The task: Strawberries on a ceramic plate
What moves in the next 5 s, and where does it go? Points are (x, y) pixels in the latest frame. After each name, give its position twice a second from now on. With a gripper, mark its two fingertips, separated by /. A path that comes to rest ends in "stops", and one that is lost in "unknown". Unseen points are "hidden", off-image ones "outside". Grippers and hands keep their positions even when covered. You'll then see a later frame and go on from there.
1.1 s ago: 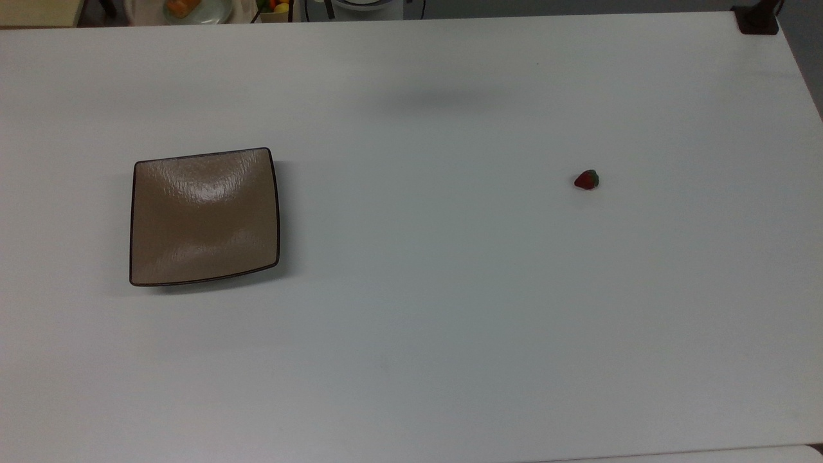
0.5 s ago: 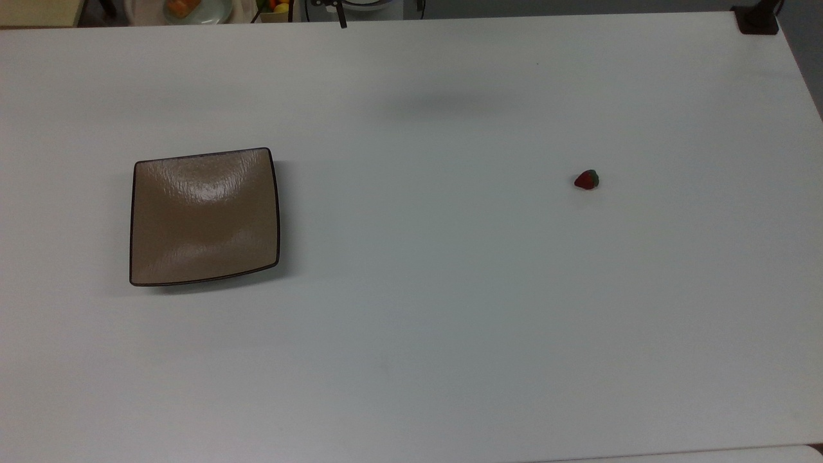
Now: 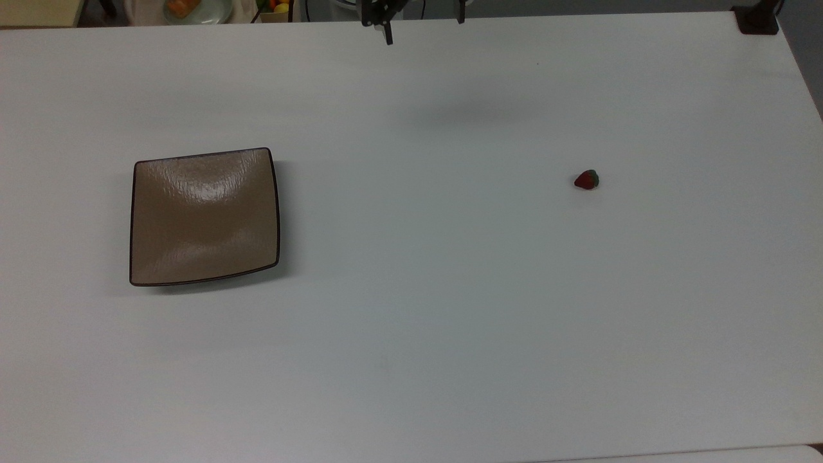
small red strawberry: (586, 180) (586, 180) (586, 180) (586, 180) (586, 180) (586, 180) (586, 180) (589, 181) (588, 179) (560, 157) (476, 113)
gripper: (391, 40)/(456, 22) (446, 68)/(508, 50) (490, 120)/(550, 106) (535, 142)/(588, 128) (552, 164)/(602, 150) (563, 179)/(610, 164) (568, 190)/(606, 177) (579, 192)/(602, 184) (582, 193)/(601, 186) (557, 172)/(578, 167) (469, 123)/(495, 120)

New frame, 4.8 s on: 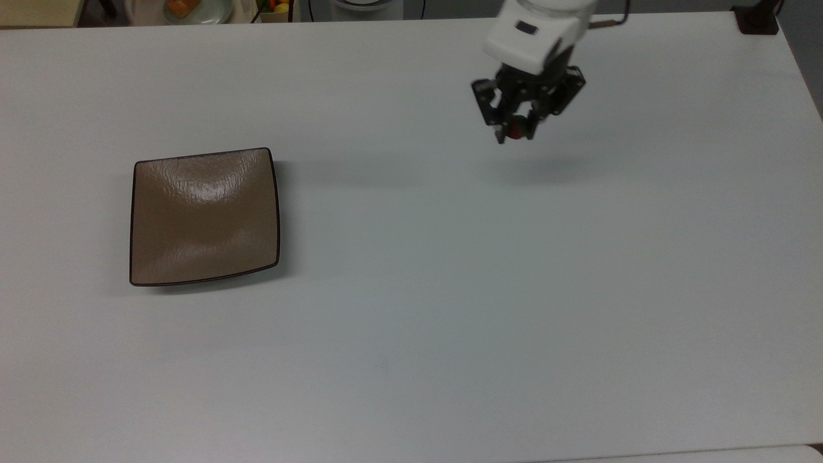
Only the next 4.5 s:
small red strawberry: (516, 127) (402, 87) (286, 92) (224, 144) (214, 193) (224, 223) (220, 233) (215, 216) stops
gripper: (504, 141)/(529, 137) (387, 101)/(415, 96) (276, 107)/(303, 100) (212, 159)/(239, 153) (201, 206)/(227, 201) (212, 235)/(235, 230) (202, 239)/(246, 229) (190, 169)/(254, 154) (231, 31)/(302, 18) (282, 15)/(354, 7)

